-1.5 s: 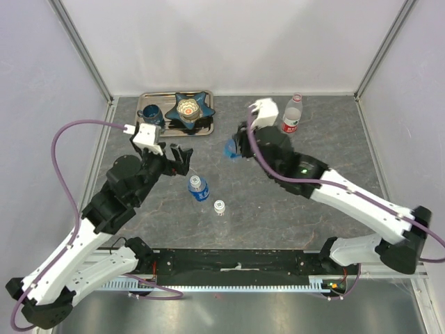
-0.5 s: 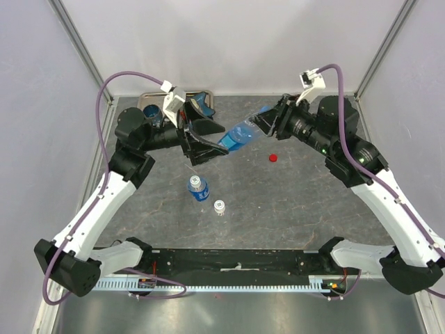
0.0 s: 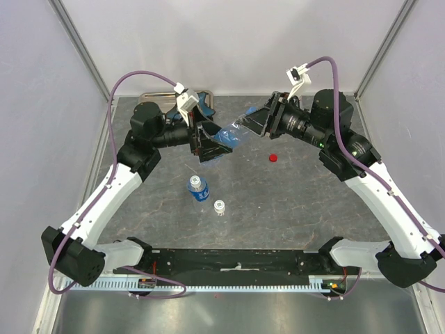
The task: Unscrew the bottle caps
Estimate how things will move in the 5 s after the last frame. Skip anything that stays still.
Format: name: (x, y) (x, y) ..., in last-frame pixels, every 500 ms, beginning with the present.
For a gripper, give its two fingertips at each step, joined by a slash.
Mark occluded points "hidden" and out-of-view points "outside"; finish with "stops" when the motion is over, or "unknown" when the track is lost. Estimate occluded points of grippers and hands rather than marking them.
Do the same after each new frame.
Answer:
large blue-label bottle: (227, 138) (232, 139) (236, 141) (236, 139) (237, 136) (238, 137) (239, 140) (232, 157) (227, 166) (230, 157) (238, 138)
blue bottle cap: (251, 111) hidden hidden hidden (256, 111) hidden hidden (252, 132) (251, 135) (252, 127) (256, 105)
robot's left gripper: (225, 131)/(232, 148) (232, 140)/(235, 150) (239, 141)/(244, 151) (238, 142)/(247, 151) (233, 137)/(243, 146) (233, 138)/(243, 147) (238, 144)/(246, 153) (240, 160)/(237, 169) (235, 172)/(229, 181) (236, 170)/(230, 179) (243, 144)/(243, 154)
robot's right gripper: (239, 120)/(246, 119) (240, 120)/(246, 119) (254, 107)/(268, 107) (258, 98)/(271, 100) (255, 101)/(269, 103) (254, 105)/(262, 107) (254, 110)/(259, 110) (247, 123)/(250, 117) (244, 143)/(244, 134) (239, 143)/(243, 123) (252, 97)/(266, 85)

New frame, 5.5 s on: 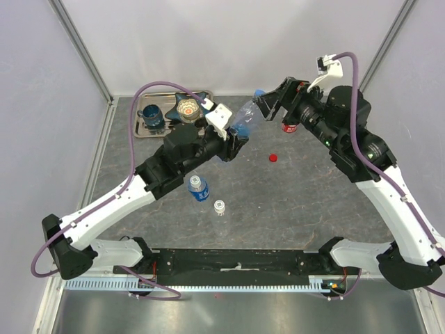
large blue-label bottle: (241, 127) (240, 129) (239, 131) (242, 136) (244, 156) (232, 173) (232, 169) (221, 151) (211, 143) (207, 146) (208, 146)
blue bottle cap: (259, 95) (259, 97) (258, 100) (258, 104) (257, 120) (255, 141) (260, 131) hidden hidden hidden hidden
robot's left gripper: (238, 130)/(248, 138) (236, 131)/(246, 139) (236, 133)/(246, 141) (238, 136)/(247, 145) (252, 166)/(251, 176) (240, 180)/(234, 189) (239, 178)/(233, 187) (236, 155)/(236, 165) (215, 145)/(220, 155) (213, 149)/(217, 158) (213, 150)/(218, 159)
robot's right gripper: (257, 97)/(279, 98) (254, 98)/(273, 99) (256, 98)/(266, 99) (257, 101)/(263, 101) (254, 124)/(257, 118) (250, 149)/(250, 139) (253, 151)/(252, 141) (306, 114)/(314, 115) (298, 170)/(304, 172) (293, 167)/(299, 169) (289, 165)/(298, 168)

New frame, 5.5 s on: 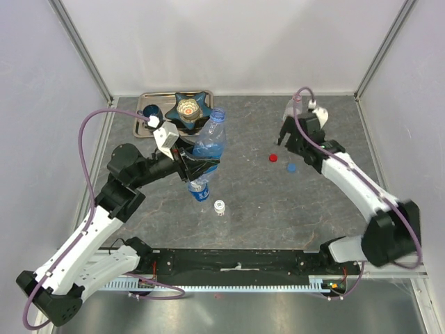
large blue-label bottle: (209, 147) (230, 144) (240, 146) (247, 149) (285, 122) (311, 132) (316, 134) (313, 128) stops
robot's left gripper: (214, 149)/(219, 159) (230, 144)/(235, 152) (246, 158)/(250, 166) (242, 150)/(250, 164) (212, 128)/(231, 149) (198, 146)/(217, 165) (201, 152)/(220, 170) (203, 153)/(221, 171) (204, 155)/(222, 172) stops
robot's right gripper: (280, 140)/(301, 148) (263, 115)/(281, 112) (248, 122)/(262, 117) (254, 121)/(260, 119) (304, 91)/(313, 94) (336, 105)/(344, 110) (331, 110)/(338, 114) (327, 104)/(334, 108) (323, 105)/(331, 109) (318, 109)/(330, 115) (317, 109)/(332, 116)

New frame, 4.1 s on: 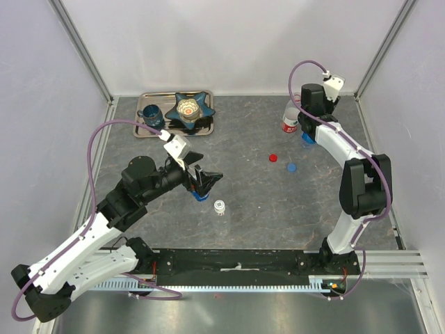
clear unlabeled bottle with white cap: (220, 220) (220, 220) (220, 220) (220, 220) (220, 220) (220, 220) (220, 220) (220, 220) (220, 220) (220, 220) (227, 203)
robot's left gripper: (204, 156)/(222, 173) (205, 157)/(223, 175) (206, 157)/(223, 175) (207, 159)/(224, 176) (208, 159)/(225, 177) (209, 159)/(225, 177) (209, 159)/(225, 176) (159, 137)/(186, 140) (145, 143)/(173, 142) (147, 145)/(174, 145) (149, 146)/(176, 146)
robot's right gripper: (321, 106)/(330, 110) (317, 110)/(331, 116) (318, 109)/(331, 115) (316, 108)/(331, 115) (315, 106)/(331, 114) (315, 109)/(328, 116) (309, 101)/(329, 110) (231, 162)/(251, 154) (207, 206)/(226, 190) (213, 205)/(226, 195) (216, 206)/(223, 200)

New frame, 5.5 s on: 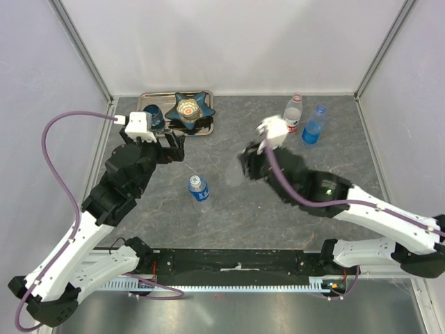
clear unlabeled bottle with white cap: (240, 169) (251, 139) (236, 146) (228, 151) (226, 152) (226, 153) (227, 156) (228, 145) (223, 144) (222, 143) (222, 150)
robot's left gripper: (157, 134)/(183, 135) (203, 114)/(218, 125) (225, 131)/(227, 147) (238, 143)/(239, 160) (239, 146)/(240, 160) (239, 147)/(240, 160) (238, 149)/(239, 162) (233, 139)/(243, 153) (227, 135)/(239, 148) (226, 135)/(238, 148) (226, 138)/(237, 152)
robot's right gripper: (241, 154)/(250, 151) (261, 122)/(269, 122) (251, 121)/(258, 120) (244, 125)/(249, 124) (242, 128)/(247, 126) (242, 128)/(248, 127) (241, 119)/(258, 115) (248, 108)/(266, 107) (232, 114)/(247, 113) (234, 114)/(243, 113) (236, 117)/(242, 116)

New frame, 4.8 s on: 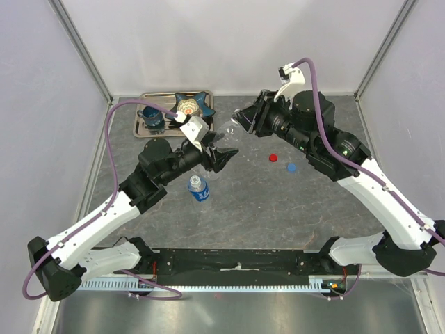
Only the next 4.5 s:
clear unlabeled bottle with white cap: (222, 143) (221, 159) (220, 176) (221, 180) (224, 172) (230, 151) (227, 142) stops
robot's left gripper: (226, 135)/(238, 149) (234, 144)/(238, 160) (239, 170)/(228, 186) (234, 181)/(221, 197) (239, 171)/(230, 186) (237, 143)/(244, 159) (225, 135)/(240, 147) stops
robot's right gripper: (235, 115)/(242, 114) (237, 123)/(243, 120) (241, 157)/(242, 148) (240, 176)/(239, 166) (242, 165)/(248, 138) (252, 105)/(275, 95) (238, 107)/(260, 106) (233, 115)/(249, 114) (234, 116)/(245, 115) (239, 113)/(247, 113)

